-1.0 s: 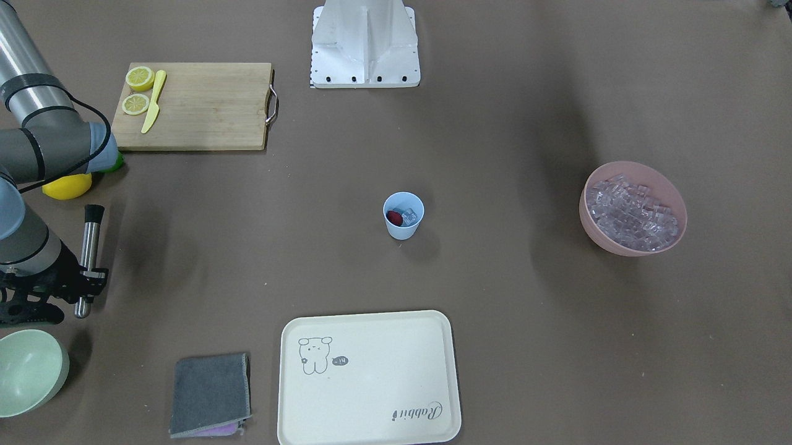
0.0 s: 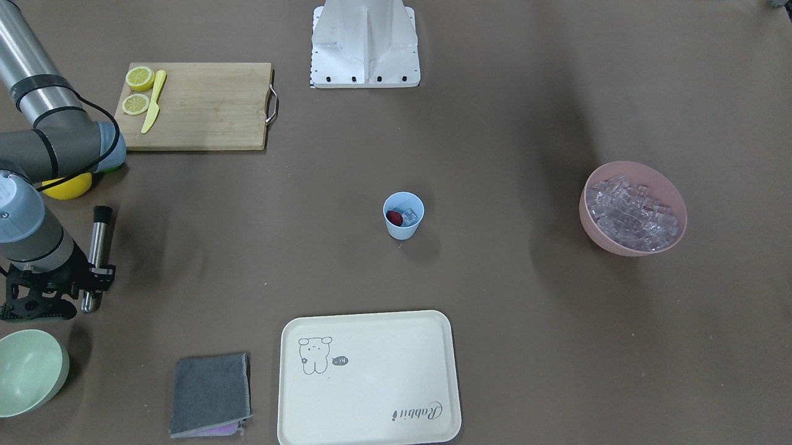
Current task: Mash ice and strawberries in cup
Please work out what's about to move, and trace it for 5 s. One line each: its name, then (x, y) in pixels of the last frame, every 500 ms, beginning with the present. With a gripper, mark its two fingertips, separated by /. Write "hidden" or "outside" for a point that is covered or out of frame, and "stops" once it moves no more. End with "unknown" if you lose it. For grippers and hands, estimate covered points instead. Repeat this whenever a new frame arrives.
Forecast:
robot's right gripper: (98, 294)/(81, 295) (113, 290)/(61, 293) (93, 280)/(32, 288) (34, 234)/outside outside outside outside outside outside outside outside

